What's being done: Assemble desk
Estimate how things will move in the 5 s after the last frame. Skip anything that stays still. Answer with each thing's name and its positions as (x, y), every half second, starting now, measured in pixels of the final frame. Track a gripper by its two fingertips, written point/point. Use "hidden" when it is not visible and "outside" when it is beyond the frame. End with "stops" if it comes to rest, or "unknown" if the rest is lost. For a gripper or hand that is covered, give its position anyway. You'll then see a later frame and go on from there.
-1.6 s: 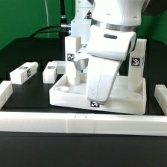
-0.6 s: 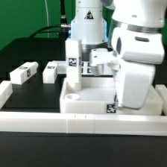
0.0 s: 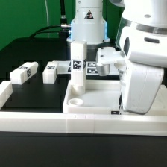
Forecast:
gripper: (124, 108)/(123, 106) (122, 100)/(120, 86) (115, 94)/(114, 80) (88, 91)/(92, 77) (75, 87)/(93, 75) (50, 82)/(78, 73) (45, 77)/(76, 71) (22, 73)/(54, 67) (19, 66)/(49, 62) (18, 63)/(48, 60) (11, 61)/(37, 58)

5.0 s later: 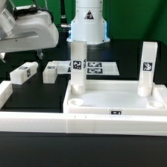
gripper: (11, 61)/(37, 58) (14, 64)/(39, 61) (22, 64)/(45, 62) (28, 66)/(51, 65) (29, 67)/(51, 67) (29, 67)/(52, 67) (32, 69)/(55, 70) (33, 70)/(55, 71) (35, 70)/(57, 71) (36, 71)/(57, 72) (36, 71)/(57, 72)

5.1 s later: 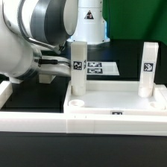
white desk leg: (49, 72) (48, 66) (48, 60) (47, 58) (42, 56) (37, 57) (33, 59) (41, 60) (54, 60) (64, 58) (75, 59)
gripper: (39, 71)/(54, 72) (42, 71)/(51, 72) (39, 68)/(49, 67) (38, 57)/(49, 57) (32, 54)/(43, 54) (26, 56)/(38, 55) (23, 51)/(35, 51) (31, 48)/(45, 48) (42, 51)/(56, 51) (60, 46)/(76, 46) (60, 49)/(76, 49)

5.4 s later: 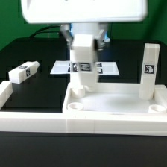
white desk leg: (85, 61) (100, 58) (112, 58) (130, 58) (149, 59) (155, 60) (159, 63) (163, 67) (165, 70) (164, 73) (163, 74)
gripper: (77, 49)/(93, 49) (93, 45)/(109, 45) (110, 43)/(127, 42) (112, 41)/(130, 41) (140, 42)/(157, 41) (159, 45)/outside (158, 46)/outside (157, 50)/outside (160, 54)/outside (156, 55)/outside (156, 57)/outside

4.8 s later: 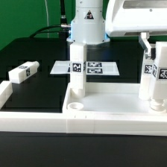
white desk leg: (162, 74) (163, 74) (162, 77) (161, 81) (161, 82) (164, 82) stops
gripper: (155, 57)/outside (156, 57)/outside (156, 59)/outside (155, 64)/outside (154, 66)/outside (148, 66)/outside (145, 61)/outside (147, 50)/outside (150, 54)/outside (147, 61)/outside (146, 65)/outside

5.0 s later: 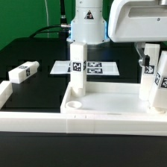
white desk leg: (164, 82) (161, 82) (161, 82) stops
gripper: (146, 65)/outside (155, 64)/outside (155, 64)/outside (157, 64)/outside (153, 63)/outside (147, 63)/outside (147, 64)/outside (148, 66)/outside (156, 66)/outside (154, 66)/outside (153, 66)/outside

